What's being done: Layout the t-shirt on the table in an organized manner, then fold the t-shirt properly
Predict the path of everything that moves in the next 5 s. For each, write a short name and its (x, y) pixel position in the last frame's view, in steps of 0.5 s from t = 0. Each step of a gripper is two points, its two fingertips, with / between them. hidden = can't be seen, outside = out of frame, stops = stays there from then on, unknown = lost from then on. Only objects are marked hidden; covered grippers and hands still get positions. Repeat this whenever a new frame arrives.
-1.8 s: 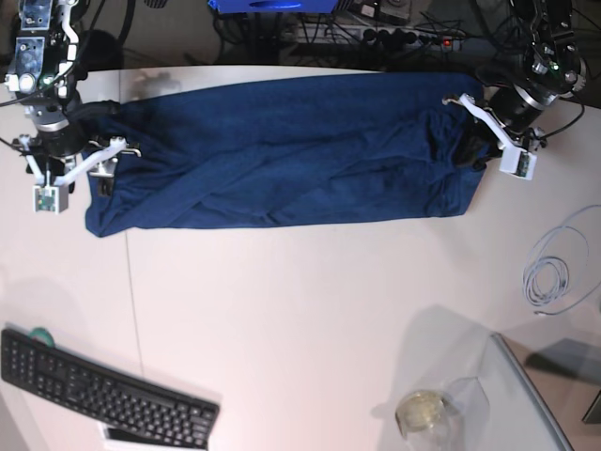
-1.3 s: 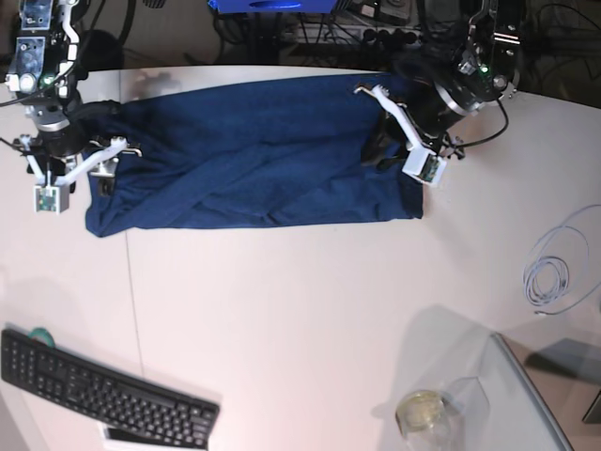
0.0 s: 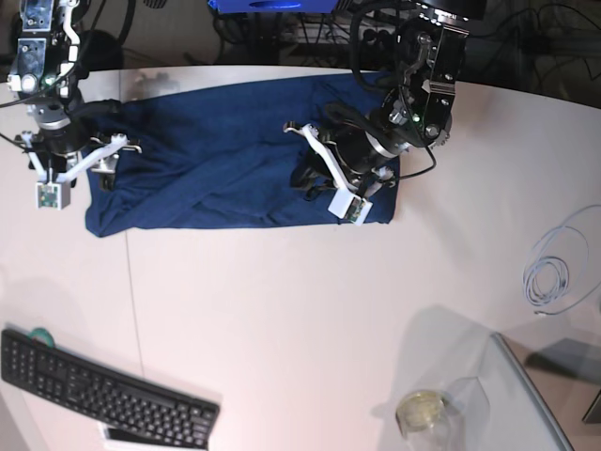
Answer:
robot's left gripper: (298, 184)/(295, 183) (290, 194)/(287, 192) (276, 180)/(273, 179) (276, 181)/(273, 179) (280, 183)/(270, 178) (241, 187)/(221, 173) (305, 213)/(305, 213) (322, 175)/(322, 175) (284, 147)/(284, 147) (228, 132)/(228, 132) (312, 156)/(311, 156)

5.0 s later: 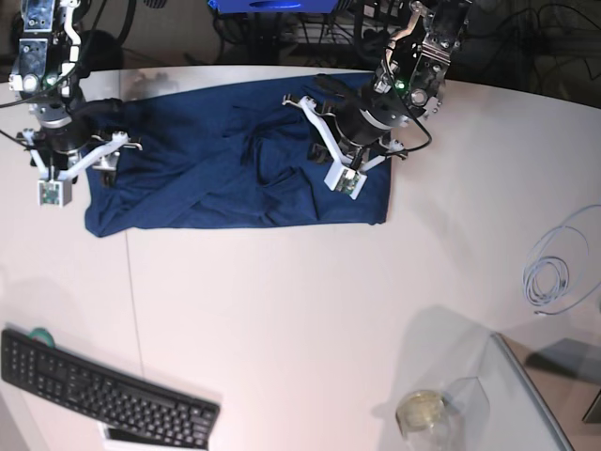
robot's left gripper: (312, 156)/(311, 156) (279, 132)/(279, 132) (298, 161)/(297, 161) (538, 128)/(538, 128) (545, 102)/(545, 102) (540, 101)/(539, 101) (535, 96)/(535, 96) (535, 95)/(534, 95) (529, 97)/(528, 97) (505, 113)/(505, 113) (505, 110)/(505, 110)
robot's right gripper: (107, 191)/(75, 186) (107, 191)/(75, 187) (110, 191)/(78, 187) (256, 176)/(236, 186) (286, 169)/(252, 189) (298, 180)/(297, 180) (306, 176)/(306, 176) (266, 203)/(266, 203) (246, 223)/(246, 223) (301, 125)/(301, 125) (277, 116)/(277, 116)

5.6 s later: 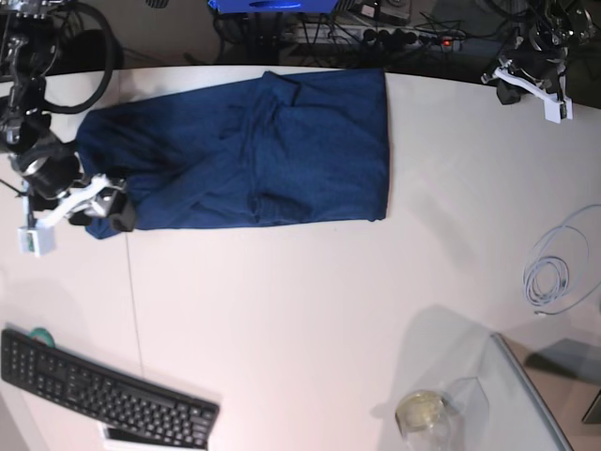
navy blue t-shirt: (241, 152) (241, 152) (242, 152) (235, 157) (242, 160) (261, 160) (280, 160) (288, 160) stops
robot's left gripper: (501, 101)/(501, 101) (466, 111)/(465, 111) (412, 156)/(412, 156) (358, 195)/(357, 195) (356, 203)/(356, 203) (362, 197)/(362, 197) (355, 197)/(355, 197) (356, 194)/(356, 194) (357, 193)/(357, 193) (475, 175)/(475, 175) (567, 136)/(567, 136)
robot's right gripper: (117, 235)/(82, 228) (90, 202)/(65, 188) (119, 188)/(95, 179) (142, 180)/(116, 175) (134, 171)/(124, 169) (145, 189)/(141, 189) (248, 170)/(244, 170) (281, 182)/(276, 183) (302, 190)/(297, 191) (342, 168)/(310, 175) (376, 144)/(346, 160)

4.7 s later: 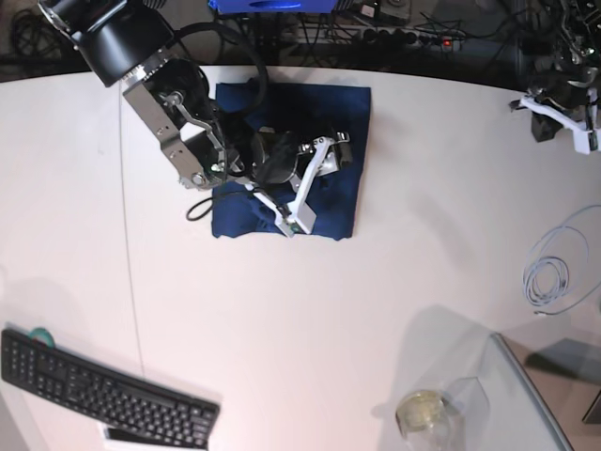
navy blue t-shirt: (289, 160) (289, 160) (289, 160) (289, 160) (289, 160) (290, 160) (303, 150) (312, 142) stops
robot's left gripper: (535, 139)/(535, 139) (564, 143)/(564, 143) (589, 109)/(588, 109) (588, 113)/(588, 113) (587, 110)/(587, 110) (587, 112)/(586, 112) (587, 113)/(587, 113) (560, 119)/(560, 119) (454, 132)/(452, 132) (424, 133)/(382, 125) (380, 148)/(343, 144)
robot's right gripper: (346, 165)/(315, 174) (396, 124)/(369, 147) (273, 186)/(272, 186) (262, 205)/(262, 205) (356, 219)/(356, 219) (345, 174)/(344, 174) (359, 124)/(359, 125) (376, 128)/(376, 128) (212, 243)/(212, 243) (157, 206)/(157, 206) (160, 195)/(160, 195)

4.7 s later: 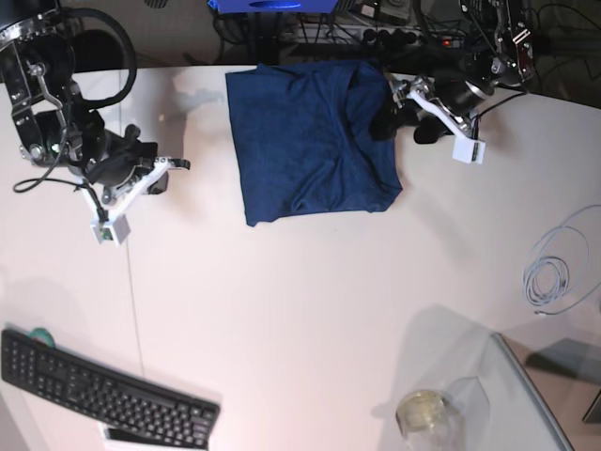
navy blue t-shirt: (314, 141) (314, 141) (327, 155) (308, 183) (267, 175) (248, 174) (244, 171) (243, 170) (245, 172) (261, 196) (264, 211)
robot's left gripper: (414, 138)/(375, 134) (369, 147)/(353, 145) (364, 195)/(360, 190) (293, 224)/(292, 217) (239, 210)/(236, 204) (245, 211)/(241, 207) (234, 203)/(231, 197) (235, 206)/(232, 201) (250, 232)/(236, 208) (280, 284)/(261, 252) (282, 289)/(263, 255)
robot's right gripper: (161, 195)/(160, 195) (137, 197)/(137, 197) (80, 186)/(79, 186) (63, 167)/(63, 167) (44, 151)/(43, 151) (84, 170)/(84, 170) (190, 165)/(190, 165) (195, 153)/(195, 153) (193, 153)/(193, 152) (193, 153)/(193, 153) (193, 163)/(193, 163)

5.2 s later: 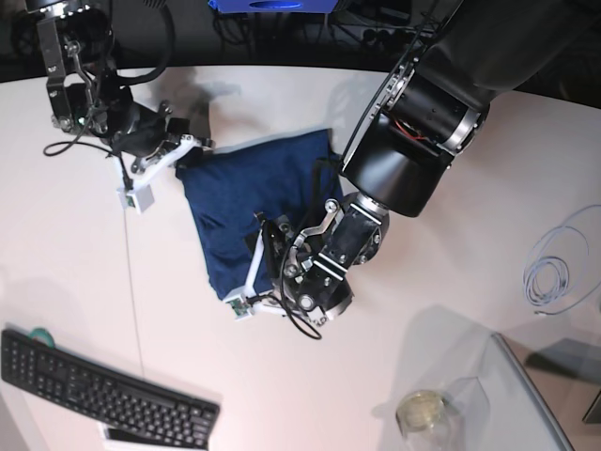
navy blue t-shirt: (265, 213) (268, 215) (269, 215) (267, 206) (265, 197) stops
robot's left gripper: (283, 280)/(265, 247) (301, 219)/(301, 219) (311, 143)/(311, 143) (316, 145)/(316, 145) (352, 151)/(352, 151) (328, 128)/(327, 128) (325, 135)/(325, 135) (324, 135)/(324, 135) (338, 159)/(338, 158) (336, 229)/(335, 229) (300, 264)/(300, 264)
robot's right gripper: (193, 168)/(193, 168) (189, 182)/(189, 182) (209, 211)/(209, 211) (206, 164)/(205, 164) (214, 182)/(214, 182) (208, 235)/(208, 235) (207, 255)/(207, 255) (191, 260)/(191, 260) (188, 275)/(187, 275) (201, 258)/(201, 258) (202, 226)/(201, 226)

